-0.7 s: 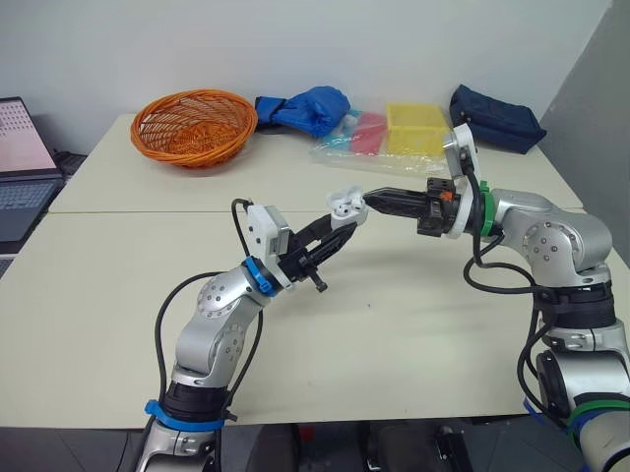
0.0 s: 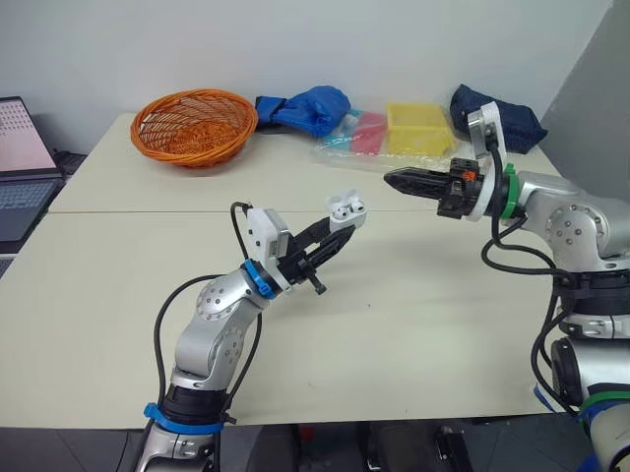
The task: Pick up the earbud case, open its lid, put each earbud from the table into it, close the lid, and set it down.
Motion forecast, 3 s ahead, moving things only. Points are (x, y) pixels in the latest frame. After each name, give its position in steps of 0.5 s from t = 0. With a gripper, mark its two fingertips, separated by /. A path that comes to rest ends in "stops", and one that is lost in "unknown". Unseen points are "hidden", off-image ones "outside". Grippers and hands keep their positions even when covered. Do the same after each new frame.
white earbud case: (346, 211) (348, 213) (345, 228) (342, 242) (336, 255) (323, 265) (316, 271)
left gripper: (337, 217)/(355, 226) (339, 219)/(357, 229) (337, 232)/(353, 242) (336, 244)/(348, 254) (316, 257)/(328, 265) (268, 270)/(283, 273) (239, 278)/(256, 278)
right gripper: (384, 176)/(384, 178) (376, 184)/(376, 186) (379, 182)/(376, 193) (381, 181)/(376, 199) (386, 190)/(378, 218) (393, 214)/(384, 254) (397, 228)/(388, 276)

